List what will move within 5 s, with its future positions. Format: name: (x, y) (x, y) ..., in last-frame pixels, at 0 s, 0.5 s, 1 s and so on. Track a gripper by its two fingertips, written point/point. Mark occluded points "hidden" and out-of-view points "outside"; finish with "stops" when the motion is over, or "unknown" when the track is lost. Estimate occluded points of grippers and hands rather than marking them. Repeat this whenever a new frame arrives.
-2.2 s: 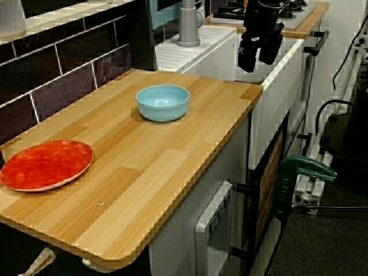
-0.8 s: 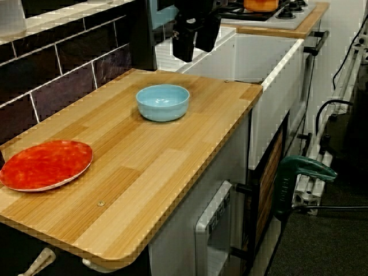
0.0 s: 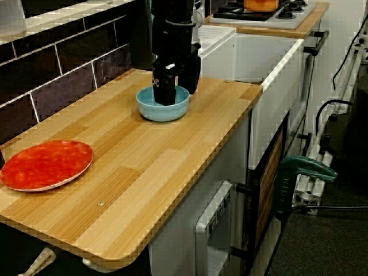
light blue bowl: (163, 103) (173, 93) (183, 84) (193, 74) (194, 75) (192, 78) (189, 82) (188, 84) (188, 85) (186, 90) (175, 114)
black robot gripper: (166, 104)/(187, 93) (177, 94)/(195, 86) (189, 84)/(203, 79) (201, 74)/(211, 72) (199, 74)/(210, 70) (195, 77)/(207, 69) (190, 79)/(203, 69) (190, 81)/(201, 71) (193, 84)/(200, 76) (193, 90)/(196, 85) (181, 112)/(184, 106)

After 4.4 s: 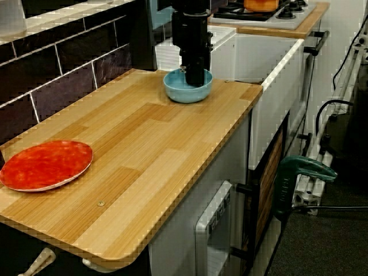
light blue bowl: (188, 85) (177, 110) (166, 134) (150, 148) (132, 155) (134, 153) (136, 152) (136, 152) (138, 150) (140, 149) (154, 135)
black robot gripper: (195, 86)/(198, 81) (183, 108)/(186, 102) (171, 130)/(174, 123) (157, 145)/(161, 138) (141, 156)/(146, 148) (144, 133)/(158, 117) (136, 127)/(156, 105) (115, 146)/(140, 122) (118, 158)/(141, 136) (122, 171)/(143, 150) (136, 162)/(153, 145)

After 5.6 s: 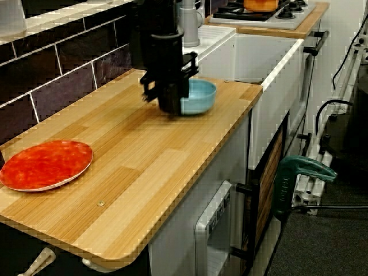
light blue bowl: (192, 97) (205, 89) (213, 85) (213, 86) (213, 86) (213, 86) (213, 86) (211, 85) (208, 85) (203, 84) (186, 84)
black robot gripper: (171, 114)/(179, 108) (186, 106)/(193, 100) (193, 98)/(204, 90) (192, 90)/(210, 79) (195, 79)/(216, 68) (202, 80)/(221, 71) (209, 78)/(218, 74) (208, 81)/(213, 79) (202, 88)/(208, 85) (193, 93)/(199, 90) (175, 90)/(181, 87)

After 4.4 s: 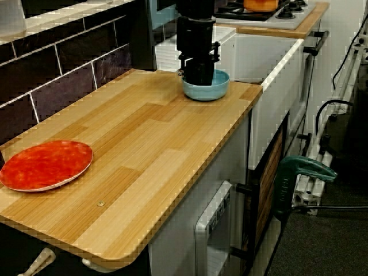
light blue bowl: (206, 85) (189, 84) (177, 83) (170, 90) (163, 100) (154, 110) (138, 120) (122, 129) (119, 137) (135, 141) (151, 145)
black robot gripper: (197, 93)/(203, 90) (179, 91)/(184, 88) (164, 90)/(170, 87) (158, 97)/(164, 94) (153, 109)/(159, 105) (145, 121)/(152, 116) (130, 132)/(136, 126) (114, 142)/(121, 137) (113, 151)/(120, 145) (133, 156)/(139, 150) (152, 161)/(159, 155)

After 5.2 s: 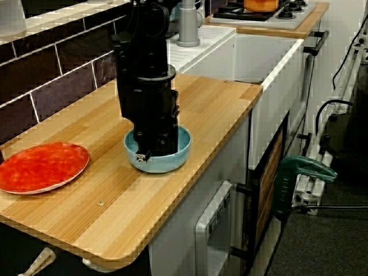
light blue bowl: (158, 147) (160, 142) (175, 128) (190, 113) (205, 98) (212, 92) stops
black robot gripper: (160, 163)/(167, 157) (168, 154)/(174, 149) (182, 134)/(187, 130) (195, 115)/(201, 111) (209, 95)/(214, 92) (213, 90)/(219, 86) (202, 92)/(212, 84) (191, 94)/(205, 83) (181, 96)/(198, 81) (187, 95)/(204, 79) (193, 93)/(210, 78)

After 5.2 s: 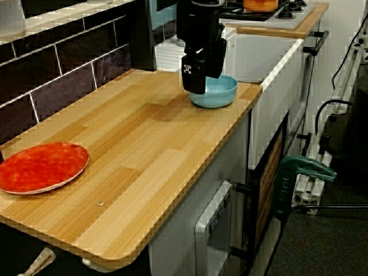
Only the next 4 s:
light blue bowl: (213, 91) (213, 91) (213, 91) (200, 99) (187, 108) (174, 117) (155, 131) (146, 141) (144, 145)
black robot gripper: (195, 93)/(212, 77) (197, 103)/(214, 87) (198, 113)/(217, 97) (185, 122)/(200, 108) (171, 130)/(183, 119) (158, 139)/(166, 131) (137, 156)/(145, 148) (121, 164)/(134, 149) (109, 164)/(131, 136)

